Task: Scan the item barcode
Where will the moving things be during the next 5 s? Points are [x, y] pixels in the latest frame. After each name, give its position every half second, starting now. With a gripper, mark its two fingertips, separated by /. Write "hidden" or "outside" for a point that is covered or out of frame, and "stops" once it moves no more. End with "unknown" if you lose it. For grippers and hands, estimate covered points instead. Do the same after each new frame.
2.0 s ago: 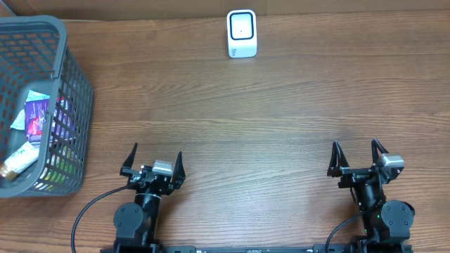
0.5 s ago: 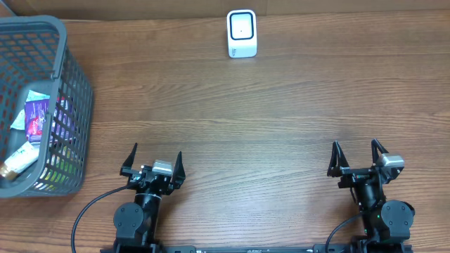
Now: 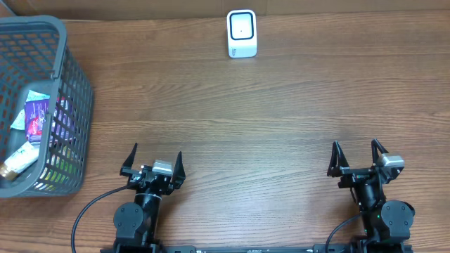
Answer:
left gripper: [136, 143]/[181, 152] [136, 143]/[181, 152] [136, 143]/[181, 152] [140, 142]/[184, 153] [136, 133]/[184, 150] [129, 114]/[170, 135] [120, 86]/[146, 113] [111, 59]/[123, 90] [75, 68]/[85, 92] [34, 87]/[44, 99] [13, 101]/[24, 107]
right gripper: [335, 141]/[374, 139] [335, 141]/[374, 139] [335, 141]/[374, 139] [333, 142]/[372, 138] [328, 145]/[367, 136] [325, 136]/[358, 133] [323, 119]/[344, 130] [320, 102]/[331, 127] [319, 97]/[328, 124] [318, 94]/[327, 121] [317, 94]/[327, 120]

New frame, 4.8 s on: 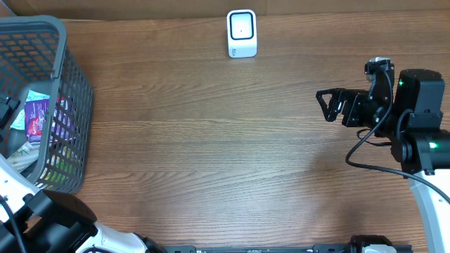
purple Carefree pack: [48, 121] [48, 121] [48, 121] [46, 122] [49, 121] [108, 118] [167, 115] [217, 119] [234, 122] [248, 125] [248, 125]
left gripper: [8, 98]/[19, 104] [20, 105]/[32, 111] [32, 112]/[46, 118] [37, 120]/[44, 124] [37, 119]/[43, 123] [95, 113]/[99, 118] [154, 107]/[155, 112] [205, 106]/[204, 113] [229, 102]/[231, 114] [229, 101]/[233, 117] [137, 110]/[139, 128]
right gripper: [317, 93]/[327, 119] [316, 96]/[326, 121] [314, 99]/[325, 123] stops

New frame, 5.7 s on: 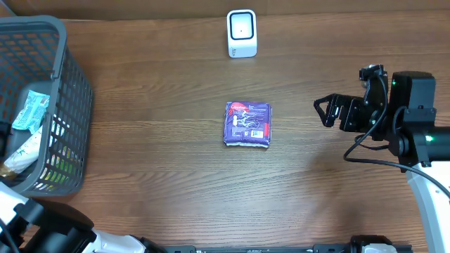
green snack pouch: [59, 166] [58, 164] [56, 160] [51, 160] [37, 143] [89, 135] [159, 129] [215, 125] stops
left gripper: [7, 123]/[6, 144] [34, 137]/[34, 160] [42, 148]/[39, 165] [41, 152]/[39, 159] [31, 135]/[29, 143] [88, 128]/[84, 136] [160, 123]/[155, 132] [217, 113]/[206, 120] [191, 90]/[163, 93] [98, 106]/[83, 116] [6, 121]/[3, 139]

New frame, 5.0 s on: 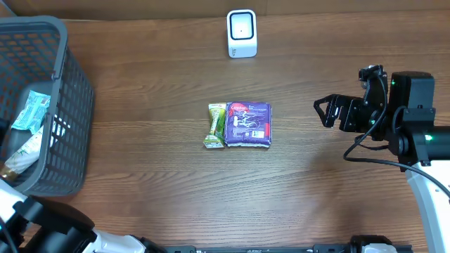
white tube with gold cap: [32, 148] [32, 148] [32, 148] [32, 145] [30, 132] [24, 111] [51, 135] [50, 135] [48, 132] [64, 98] [116, 52]
left gripper: [6, 121]/[3, 139] [26, 125]/[33, 140] [37, 127]/[49, 141] [40, 130]/[47, 139] [33, 121]/[37, 129] [23, 104]/[13, 116] [21, 100]/[18, 117] [39, 105]/[50, 114] [39, 120]/[52, 119] [61, 90]/[69, 94] [126, 50]/[123, 63]

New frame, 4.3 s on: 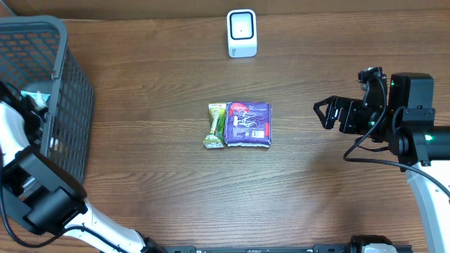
white tube with gold cap: [46, 126] [90, 55] [168, 87] [203, 111] [204, 113] stops
teal wipes packet: [30, 111] hidden [30, 111] [30, 111] [30, 111] [30, 111] [27, 104] stops
grey plastic basket: [43, 105] [43, 105] [43, 105] [43, 105] [43, 105] [43, 105] [39, 97] stops
left gripper: [37, 116]/[49, 114] [98, 51]/[99, 63] [177, 86]/[165, 93] [170, 104]/[158, 108] [103, 94]/[98, 100] [35, 84]/[39, 93] [29, 82]/[32, 97] [25, 74]/[31, 89] [15, 65]/[25, 79] [18, 80]/[16, 99] [21, 88]/[11, 109]

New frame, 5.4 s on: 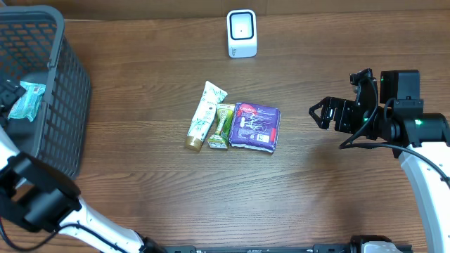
teal wipes packet: [27, 101] [27, 101] [27, 101] [28, 101] [29, 98] [16, 62] [98, 76] [170, 115] [175, 119] stops
left gripper: [22, 86]/[10, 108] [30, 86]/[22, 107] [36, 87]/[31, 105] [35, 90]/[31, 104] [36, 93]/[32, 103] [22, 68]/[18, 74] [104, 79]/[99, 85] [182, 111]/[165, 116] [185, 86]/[173, 103] [180, 59]/[180, 88] [180, 60]/[180, 89]
right gripper: [309, 110]/[321, 128] [309, 110]/[321, 129] [309, 111]/[321, 129] [309, 111]/[321, 129] [309, 110]/[321, 128] [309, 109]/[321, 127] [309, 107]/[321, 125] [309, 106]/[321, 125] [295, 108]/[306, 126] [268, 113]/[281, 128] [239, 118]/[256, 129]

